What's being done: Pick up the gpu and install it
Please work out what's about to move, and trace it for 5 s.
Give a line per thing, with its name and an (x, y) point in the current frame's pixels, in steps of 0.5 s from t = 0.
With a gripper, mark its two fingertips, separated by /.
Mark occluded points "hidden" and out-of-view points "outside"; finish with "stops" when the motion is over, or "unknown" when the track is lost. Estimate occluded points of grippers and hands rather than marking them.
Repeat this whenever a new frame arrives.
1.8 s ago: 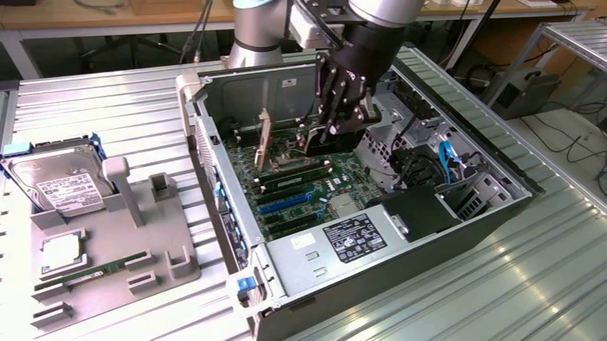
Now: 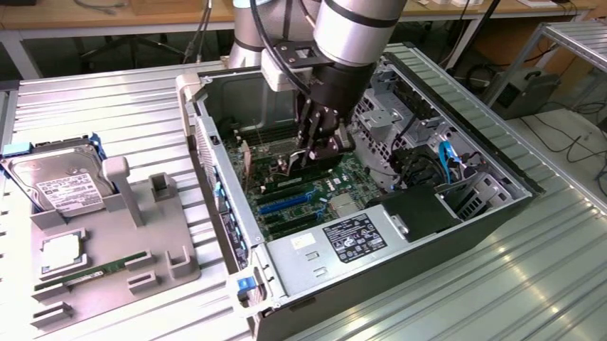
graphics card with black heatsink: (294, 164) (291, 169) (290, 174) (288, 177) (287, 181) (286, 186) (285, 190) (284, 194) stops
gripper: (303, 156)/(308, 164) (301, 161)/(305, 169) (300, 165)/(304, 173) (299, 169)/(303, 177) (297, 174)/(301, 182) (294, 178)/(298, 186) (292, 181)/(297, 189) (291, 184)/(296, 192) stops

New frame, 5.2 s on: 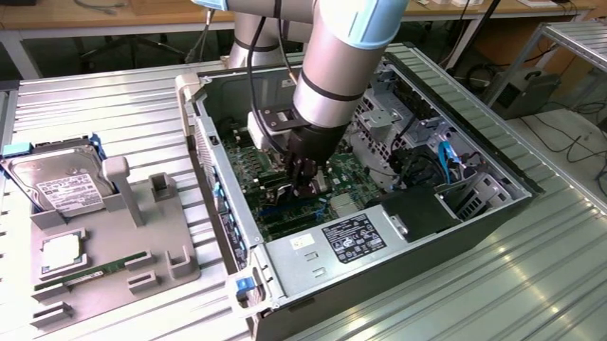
gripper: (288, 190)/(292, 198) (288, 191)/(292, 199) (287, 188)/(293, 201) (287, 183)/(295, 197) (288, 177)/(296, 192) (291, 181)/(292, 184) (288, 182)/(288, 183) stops

